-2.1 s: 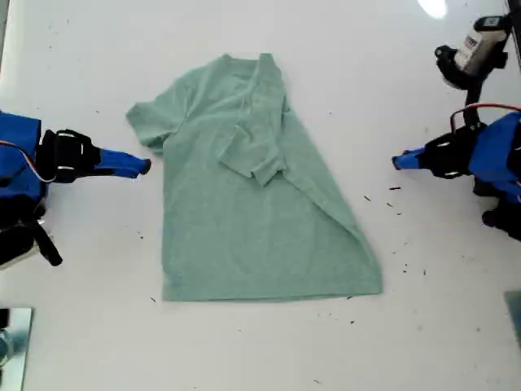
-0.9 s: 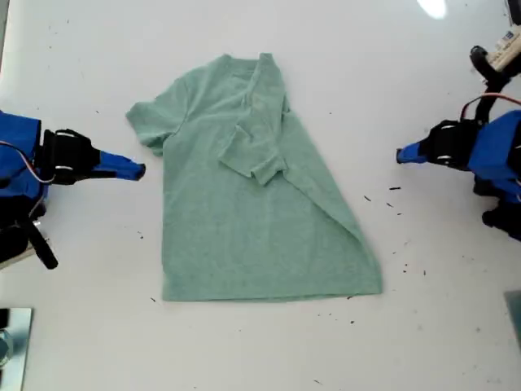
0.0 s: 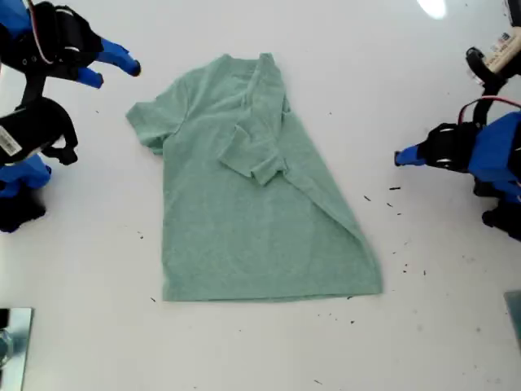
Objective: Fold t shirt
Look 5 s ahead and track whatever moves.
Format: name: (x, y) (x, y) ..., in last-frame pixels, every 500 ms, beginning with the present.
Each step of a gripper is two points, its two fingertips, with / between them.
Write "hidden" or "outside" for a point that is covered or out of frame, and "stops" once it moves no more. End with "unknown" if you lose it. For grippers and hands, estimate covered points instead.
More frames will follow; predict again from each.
green t-shirt: (247, 194) (247, 194) (247, 194) (238, 189) (240, 185) (251, 194) stops
robot's left gripper: (114, 81)/(137, 74) (125, 110)/(149, 105) (135, 124)/(157, 118) (152, 112)/(153, 112) (171, 74)/(172, 74) (254, 119)/(255, 119) (241, 77)/(254, 76) (159, 132)/(163, 131) (140, 159)/(140, 159) stops
robot's right gripper: (404, 160)/(402, 160) (404, 161)/(402, 161) (404, 161)/(402, 161) (404, 161)/(402, 161) (404, 161)/(402, 161) (404, 161)/(402, 161) (403, 162)/(401, 161) (403, 162)/(401, 161) (417, 163)/(414, 163) (389, 185)/(360, 202) (373, 222)/(343, 242)

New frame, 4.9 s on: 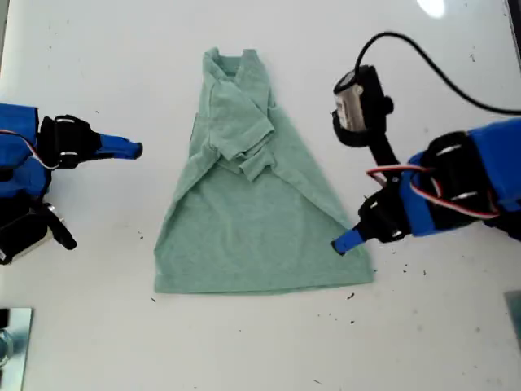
green t-shirt: (253, 195) (257, 195) (255, 194) (252, 192) (251, 192) (250, 191) (250, 191) (250, 191) (250, 191) (249, 191) (236, 190)
robot's left gripper: (140, 160)/(140, 160) (140, 159)/(141, 159) (140, 159)/(141, 159) (140, 159)/(141, 159) (140, 159)/(141, 159) (141, 159)/(141, 159) (139, 169)/(139, 169) (122, 201)/(122, 201) (144, 230)/(172, 234) (178, 245)/(196, 249) (163, 231)/(163, 231)
robot's right gripper: (376, 216)/(344, 236) (365, 232)/(354, 239) (377, 224)/(376, 224) (311, 231)/(311, 231) (279, 233)/(256, 256) (370, 174)/(367, 175) (405, 171)/(403, 172) (400, 167)/(398, 168) stops

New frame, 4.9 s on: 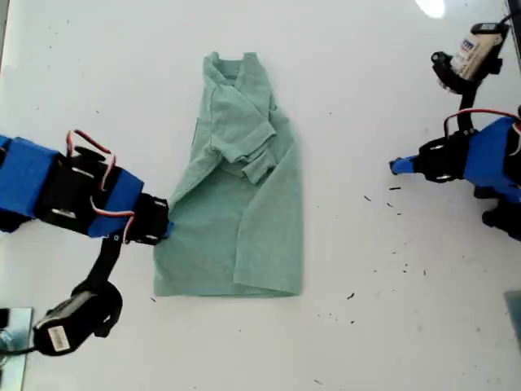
green t-shirt: (236, 191) (239, 187) (266, 195) (266, 195) (266, 195) (266, 195) (266, 195) (266, 195) (266, 195) (266, 196) (263, 201)
robot's left gripper: (165, 235)/(165, 235) (208, 236)/(209, 236) (294, 237)/(311, 244) (265, 199)/(280, 205) (149, 175)/(149, 175) (138, 187)/(138, 187) (161, 214)/(162, 214) (247, 265)/(269, 279) (250, 267)/(272, 280) (251, 267)/(252, 267) (261, 284)/(261, 284)
robot's right gripper: (399, 165)/(397, 165) (398, 165)/(396, 165) (399, 165)/(397, 165) (398, 164)/(396, 165) (399, 165)/(397, 165) (399, 165)/(397, 165) (393, 187)/(391, 189) (350, 225)/(326, 250) (337, 240)/(310, 265) (321, 258)/(319, 260) (312, 271)/(311, 273)

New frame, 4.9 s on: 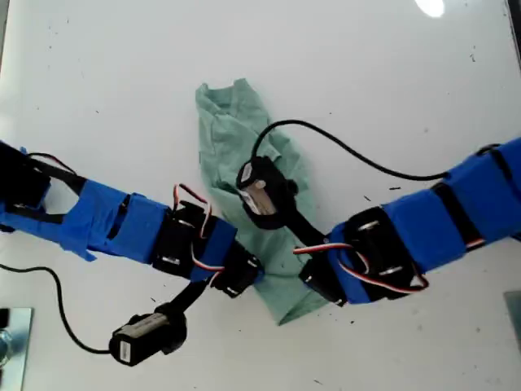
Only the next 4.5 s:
green t-shirt: (264, 200) (257, 204) (253, 200) (250, 191) (247, 182) (247, 182) (247, 182) (247, 182) (247, 180) (246, 175)
robot's left gripper: (260, 277)/(260, 278) (256, 294)/(256, 294) (241, 201)/(249, 204) (173, 116)/(188, 109) (128, 130)/(129, 128) (141, 162)/(142, 162) stops
robot's right gripper: (311, 268)/(310, 270) (306, 262)/(305, 264) (279, 152)/(266, 158) (328, 21)/(312, 5) (396, 111)/(384, 109) (402, 163)/(400, 163) (401, 166)/(399, 166) (291, 240)/(290, 242) (276, 224)/(274, 227) outside

